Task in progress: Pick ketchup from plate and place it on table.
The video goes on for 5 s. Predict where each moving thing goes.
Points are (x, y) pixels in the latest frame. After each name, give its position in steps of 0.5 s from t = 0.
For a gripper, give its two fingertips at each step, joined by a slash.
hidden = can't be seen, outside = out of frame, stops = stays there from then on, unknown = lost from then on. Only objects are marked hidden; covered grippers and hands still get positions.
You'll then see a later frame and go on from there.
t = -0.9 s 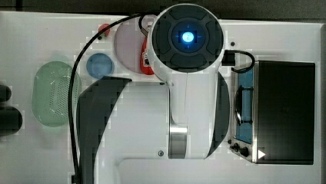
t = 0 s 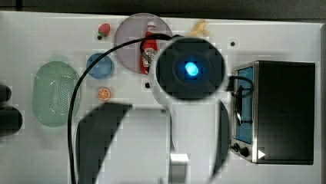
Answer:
red ketchup bottle: (149, 49) (149, 49) hidden hidden hidden hidden hidden hidden (150, 48) hidden (186, 69)
gripper: (185, 103)/(160, 79) (172, 93)/(150, 77) (168, 76)/(145, 67) (171, 51)/(148, 48) (164, 49)/(142, 47) (161, 55)/(141, 54) (157, 50)/(144, 50) (159, 49)/(145, 48) (158, 49)/(143, 47) (182, 31)/(162, 26) (195, 75)/(175, 69)

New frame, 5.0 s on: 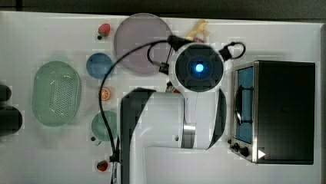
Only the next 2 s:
red ketchup bottle: (186, 69) (182, 97) hidden hidden (174, 103)
gripper: (195, 78)/(175, 72) (188, 107)/(172, 102) (181, 113)/(165, 109) (185, 111)/(164, 105) (196, 98)/(171, 84)

